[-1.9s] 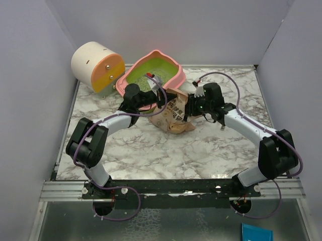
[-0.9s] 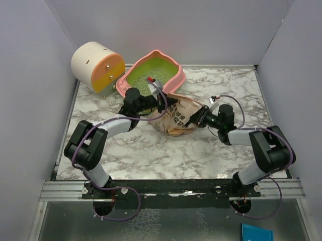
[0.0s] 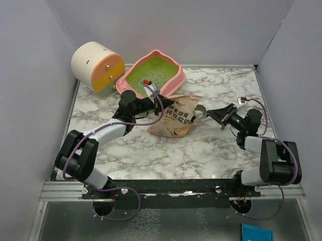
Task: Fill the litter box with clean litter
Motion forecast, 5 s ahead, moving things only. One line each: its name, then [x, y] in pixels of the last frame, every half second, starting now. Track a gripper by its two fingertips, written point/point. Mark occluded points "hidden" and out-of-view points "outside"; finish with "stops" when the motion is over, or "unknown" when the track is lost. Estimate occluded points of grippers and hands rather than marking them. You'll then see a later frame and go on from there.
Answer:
metal scoop: [204, 112] [211, 111] [210, 113] [210, 114] [212, 109] [217, 94] [210, 76] [186, 62] [163, 55] [161, 51] [168, 56]
robot's left gripper: [173, 100]/[174, 101] [172, 98]/[173, 100] [170, 95]/[173, 100] [167, 92]/[170, 97] [162, 88]/[166, 93] [153, 83]/[158, 88] [148, 80]/[154, 85] [145, 79]/[150, 83] [141, 78]/[147, 82] stops
robot's right gripper: [208, 111]/[208, 112] [218, 111]/[218, 112] [218, 112]/[218, 114] [216, 116]/[215, 118] [219, 113]/[218, 115] [228, 95]/[228, 97] [227, 74]/[227, 75] [192, 58]/[192, 60] [165, 45]/[167, 46] [166, 47]/[169, 46] [168, 55]/[171, 54]

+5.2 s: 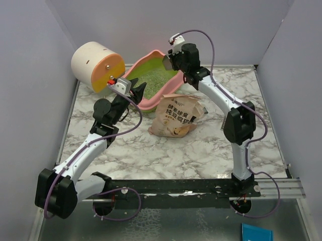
tan litter bag: [176, 116] [176, 116] [176, 116] [176, 116] [176, 116] [176, 116] [176, 116] [176, 117] [174, 118] [171, 119] [169, 119]
metal scoop: [169, 62] [236, 62] [235, 92] [228, 92] [226, 94] [226, 96] [226, 95] [226, 95] [226, 95] [226, 95] hidden
robot's left gripper: [139, 78]/[146, 82] [142, 80]/[149, 84] [144, 82]/[152, 87] [145, 83]/[153, 88] [146, 83]/[154, 88] [151, 83]/[160, 91] [164, 87]/[168, 96] [180, 92]/[181, 99] [181, 96]/[181, 97] [173, 102]/[173, 103] [170, 104]/[170, 104]
robot's right gripper: [171, 59]/[174, 57] [243, 62]/[246, 64] [241, 90]/[243, 93] [235, 90]/[238, 94] [235, 94]/[240, 102] [242, 101]/[249, 109] [231, 103]/[238, 105] [228, 104]/[233, 106] [222, 104]/[227, 105] [195, 105]/[200, 104] [193, 108]/[195, 107]

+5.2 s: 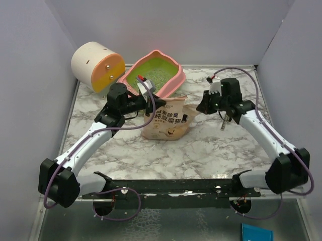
tan litter bag: [169, 119] [174, 132] [175, 130] [175, 130] [175, 130] [174, 129] [176, 127] [175, 123] stops
robot's left gripper: [166, 101]/[166, 101] [159, 116]/[160, 117] [151, 107]/[158, 117] [155, 111]/[161, 120] [157, 115]/[162, 124] [161, 117]/[163, 121] [163, 111]/[163, 111] [159, 108]/[159, 108] [159, 108]/[160, 108] [159, 108]/[160, 108] [163, 107]/[163, 107]
robot's right gripper: [198, 108]/[199, 108] [207, 121]/[208, 121] [201, 127]/[211, 124] [199, 126]/[209, 121] [194, 129]/[203, 122] [192, 132]/[196, 127] [205, 124]/[206, 123] [212, 122]/[213, 122] [194, 120]/[205, 115] [193, 113]/[194, 111] [199, 117]/[200, 116]

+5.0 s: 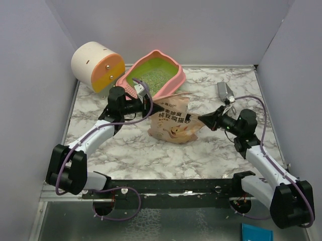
robot's left gripper: [163, 107]/[163, 107] [162, 119]/[162, 119] [157, 114]/[157, 114] [149, 106]/[151, 107] [177, 117]/[180, 126] [170, 100]/[175, 112] [176, 108]/[178, 118] [178, 108]/[178, 121] [183, 116]/[183, 132] [178, 114]/[178, 129] [180, 111]/[180, 127]
robot's right gripper: [199, 116]/[200, 116] [200, 121]/[200, 120] [201, 119]/[201, 118] [202, 119]/[202, 119] [202, 121]/[202, 120] [203, 122]/[203, 121] [203, 123]/[204, 123] [203, 123]/[204, 123] [201, 118]/[201, 118] [198, 122]/[205, 118] [195, 130]/[200, 125]

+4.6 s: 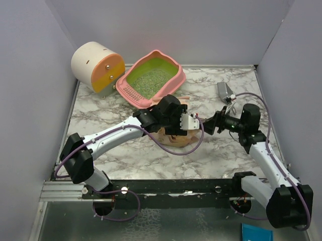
tan litter bag: [176, 124] [176, 124] [175, 126] [177, 127] [178, 128] [184, 130] stops
robot's left gripper: [179, 113]/[179, 129] [180, 111]/[180, 126] [184, 115]/[184, 130] [185, 119]/[183, 134] [185, 120]/[183, 133] [183, 123]/[183, 124] stops
robot's right gripper: [198, 125]/[204, 121] [195, 129]/[199, 124] [197, 128]/[197, 127] [200, 124]/[200, 124] [200, 128]/[201, 125] [206, 126]/[206, 126] [208, 132]/[207, 133] [214, 116]/[217, 112] [207, 125]/[212, 121] [206, 126]/[210, 122] [199, 131]/[204, 128]

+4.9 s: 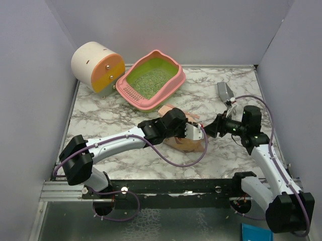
tan litter bag: [184, 131] [184, 131] [183, 131] [182, 130] [182, 130] [183, 132] [181, 127] [180, 123] stops
robot's left gripper: [183, 124]/[183, 124] [183, 125]/[183, 125] [183, 125]/[183, 125] [184, 117]/[185, 124] [195, 121]/[194, 130] [195, 122]/[194, 129] [190, 120]/[190, 121] [189, 114]/[189, 114] [185, 105]/[187, 110] [176, 99]/[179, 104] [175, 100]/[178, 105]
robot's right gripper: [201, 129]/[205, 127] [193, 136]/[198, 133] [195, 132]/[201, 130] [198, 127]/[199, 127] [198, 127]/[199, 127] [198, 129]/[199, 128] [199, 119]/[206, 117] [206, 110]/[216, 112] [219, 113]/[228, 117] [226, 121]/[234, 126] [229, 117]/[230, 118]

